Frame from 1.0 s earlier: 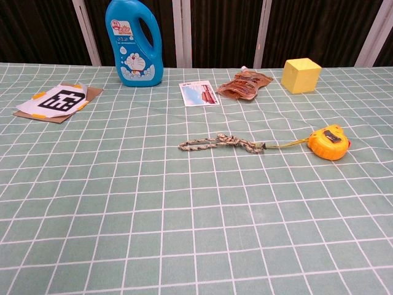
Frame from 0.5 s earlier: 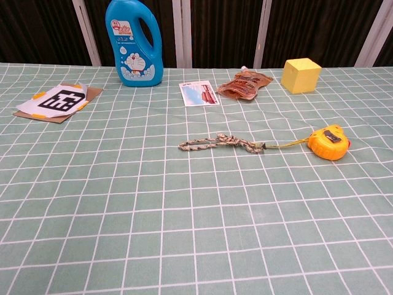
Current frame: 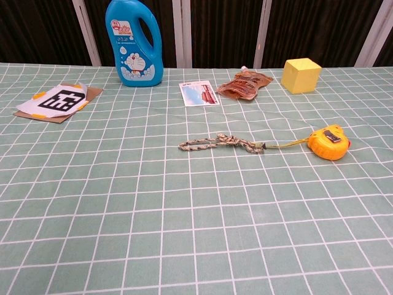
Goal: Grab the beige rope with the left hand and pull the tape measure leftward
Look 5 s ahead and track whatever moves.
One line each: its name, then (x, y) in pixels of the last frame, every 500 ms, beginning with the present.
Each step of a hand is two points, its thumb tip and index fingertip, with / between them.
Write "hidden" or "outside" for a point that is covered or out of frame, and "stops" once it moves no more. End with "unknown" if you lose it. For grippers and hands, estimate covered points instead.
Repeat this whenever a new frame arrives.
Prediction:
beige braided rope: (223, 143) (223, 143) (223, 143) (223, 143) (223, 143) (223, 143) (223, 143) (223, 143) (222, 144) (219, 126) (185, 97)
yellow tape measure: (329, 143) (329, 143) (329, 143) (329, 143) (329, 143) (329, 143) (329, 143) (329, 143) (329, 143) (323, 142) (283, 140)
left robot hand: outside (1, 128)/(29, 63) (114, 119)/(128, 89) (158, 134)/(165, 119) (175, 144)/(179, 136) (185, 151)/(188, 145) (185, 151)/(186, 146) (184, 150)/(184, 146) (181, 149)/(182, 146) (175, 117)/(176, 115) (142, 73)/(143, 71)

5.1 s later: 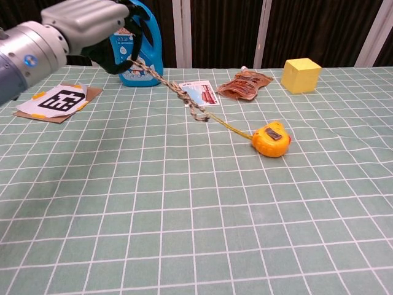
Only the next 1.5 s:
beige braided rope: (174, 90) (66, 56) (21, 94) (21, 125)
yellow tape measure: (271, 140) (164, 134) (86, 134) (66, 135)

